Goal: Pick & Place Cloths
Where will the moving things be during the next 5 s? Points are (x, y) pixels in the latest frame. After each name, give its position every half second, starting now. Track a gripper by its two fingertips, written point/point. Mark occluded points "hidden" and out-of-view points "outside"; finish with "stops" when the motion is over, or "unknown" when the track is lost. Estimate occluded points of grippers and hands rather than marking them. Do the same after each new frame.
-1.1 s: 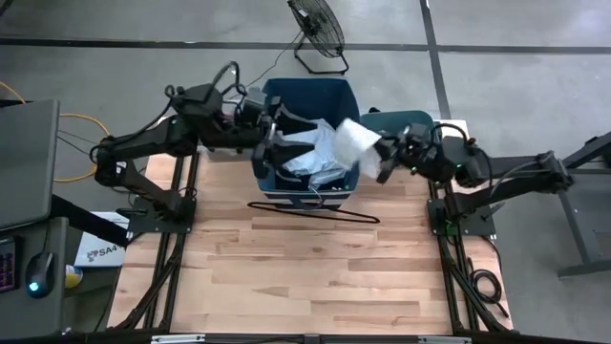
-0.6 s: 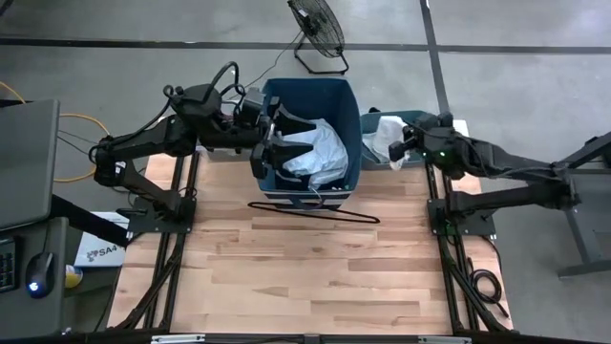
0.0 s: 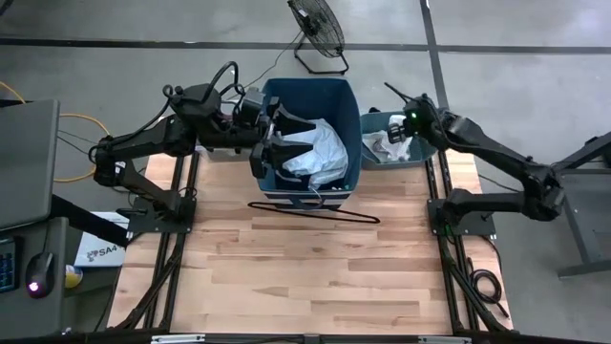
robot's left gripper: (316, 127)/(314, 147) (316, 131)/(314, 151) (316, 132)/(314, 151) (316, 135)/(314, 154) (317, 137)/(315, 155) (316, 138)/(315, 156) (316, 138)/(315, 156) (315, 139)/(315, 157) (292, 131)/(293, 151) (268, 130)/(272, 150) (246, 143)/(248, 160)
robot's right gripper: (405, 121)/(405, 121) (402, 128)/(402, 128) (402, 135)/(402, 135) (394, 126)/(394, 126) (379, 127)/(388, 128) (378, 125)/(388, 125) (392, 143)/(404, 142) (388, 151)/(399, 151) (389, 144)/(400, 144) (389, 133)/(399, 133) (378, 156)/(384, 152)

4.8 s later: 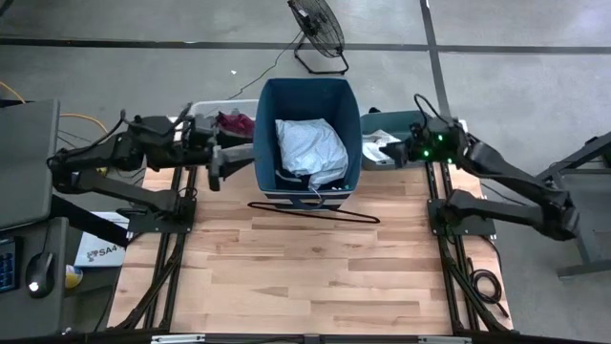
robot's left gripper: (253, 139)/(257, 157) (241, 152)/(242, 169) (228, 159)/(231, 173) (219, 159)/(223, 174) (230, 174)/(230, 191) (241, 188)/(238, 205) stops
robot's right gripper: (379, 147)/(386, 144) (366, 179)/(370, 171) (364, 196)/(365, 191) (372, 205)/(371, 196) (376, 223)/(372, 212) (382, 226)/(376, 215) (384, 217)/(379, 205) (384, 212)/(380, 199) stops

